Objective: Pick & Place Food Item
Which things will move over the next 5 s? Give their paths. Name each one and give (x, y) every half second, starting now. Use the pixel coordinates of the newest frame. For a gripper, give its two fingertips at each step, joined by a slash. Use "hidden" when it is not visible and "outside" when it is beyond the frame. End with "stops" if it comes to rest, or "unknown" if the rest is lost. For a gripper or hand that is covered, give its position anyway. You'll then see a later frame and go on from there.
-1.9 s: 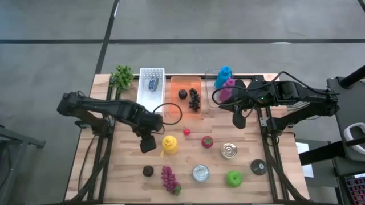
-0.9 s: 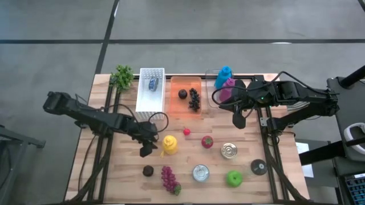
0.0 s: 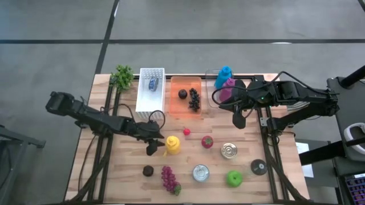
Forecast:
yellow squeeze bottle: (173, 146) (182, 146) (188, 148) (192, 150) stops
robot's left gripper: (164, 139)/(165, 146) (174, 144)/(174, 150) (185, 148)/(184, 154) (179, 144)/(179, 151) (171, 124)/(173, 131) (161, 118)/(161, 127) (153, 118)/(154, 125) stops
robot's right gripper: (219, 107)/(219, 106) (219, 107)/(219, 106) (219, 107)/(219, 106) (219, 107)/(219, 106) (216, 116)/(216, 114) (203, 130)/(202, 129) (194, 133)/(194, 132) (194, 138)/(193, 134) (194, 143)/(192, 137) (193, 145)/(191, 140) (192, 148)/(190, 143)

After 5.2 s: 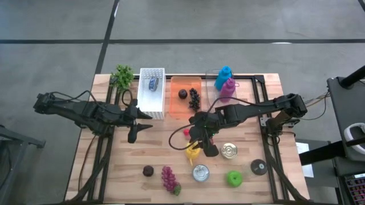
yellow squeeze bottle: (192, 150) (192, 150) (192, 150) (192, 150) (193, 147) (192, 134) (197, 109) (206, 75) (212, 72) stops
robot's right gripper: (193, 149)/(190, 143) (192, 148)/(191, 145) (192, 147)/(191, 146) (192, 147)/(191, 145) (192, 145)/(192, 143) (191, 135)/(190, 133) (199, 97)/(199, 95) (210, 64)/(211, 63) (213, 62)/(214, 60) (214, 66)/(215, 65) (217, 64)/(218, 63)

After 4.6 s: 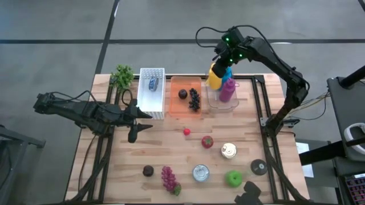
robot's left gripper: (152, 118)/(153, 126) (152, 118)/(153, 126) (152, 118)/(153, 126) (152, 118)/(153, 126) (152, 118)/(153, 126) (152, 118)/(153, 126) (152, 118)/(153, 126) (152, 118)/(153, 126) (152, 118)/(153, 126) (154, 119)/(154, 126) (164, 123)/(165, 129)
robot's right gripper: (214, 66)/(215, 65) (217, 64)/(217, 63) (212, 62)/(213, 61) (209, 66)/(210, 65) (209, 68)/(210, 67) (209, 70)/(210, 68) (209, 71)/(211, 68) (211, 69)/(213, 66) (214, 74)/(214, 73) (216, 102)/(216, 102) (222, 118)/(222, 118)

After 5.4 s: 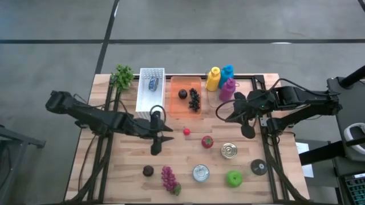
tin can with light blue label: (201, 173) (201, 173) (201, 173) (201, 173) (201, 173) (197, 170) (189, 160) (185, 152) (185, 150) stops
robot's left gripper: (173, 131)/(174, 139) (174, 138)/(174, 145) (163, 148)/(162, 157) (153, 161)/(150, 171) (151, 163)/(147, 173) (150, 163)/(146, 172) stops
robot's right gripper: (225, 122)/(225, 122) (221, 139)/(221, 139) (213, 155)/(213, 155) (203, 165)/(203, 165) (200, 168)/(200, 168) (196, 162)/(196, 162) (187, 152)/(187, 152) (185, 144)/(185, 144) (185, 143)/(185, 143) (188, 142)/(188, 142) (189, 141)/(189, 141)

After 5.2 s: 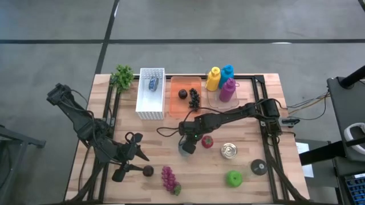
tin can with light blue label: (186, 149) (186, 147) (186, 147) (186, 147) (186, 146) (189, 143) (190, 140) stops
robot's left gripper: (149, 161)/(145, 171) (149, 161)/(145, 171) (149, 161)/(145, 171) (149, 161)/(145, 170) (149, 161)/(145, 171) (149, 161)/(145, 171) (149, 161)/(145, 170) (149, 161)/(146, 170) (149, 160)/(145, 171) (151, 158)/(147, 168) (153, 149)/(152, 159)
robot's right gripper: (189, 141)/(189, 141) (189, 139)/(189, 139) (190, 139)/(190, 139) (191, 139)/(191, 139) (193, 140)/(193, 140) (196, 140)/(196, 140) (197, 140)/(197, 140) (198, 138)/(198, 138) (198, 133)/(198, 133) (199, 124)/(199, 124) (203, 128)/(203, 128)

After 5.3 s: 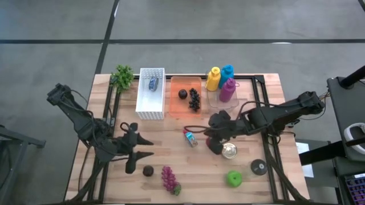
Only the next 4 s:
robot's left gripper: (154, 144)/(154, 153) (163, 138)/(166, 147) (180, 144)/(185, 152) (187, 139)/(193, 144) (186, 146)/(186, 154) (186, 141)/(183, 148) (188, 137)/(186, 144) (189, 142)/(185, 147) (189, 133)/(185, 137)
robot's right gripper: (205, 134)/(205, 134) (213, 146)/(213, 146) (223, 148)/(223, 148) (224, 150)/(224, 150) (224, 150)/(224, 150) (224, 150)/(224, 150) (229, 139)/(229, 139) stops

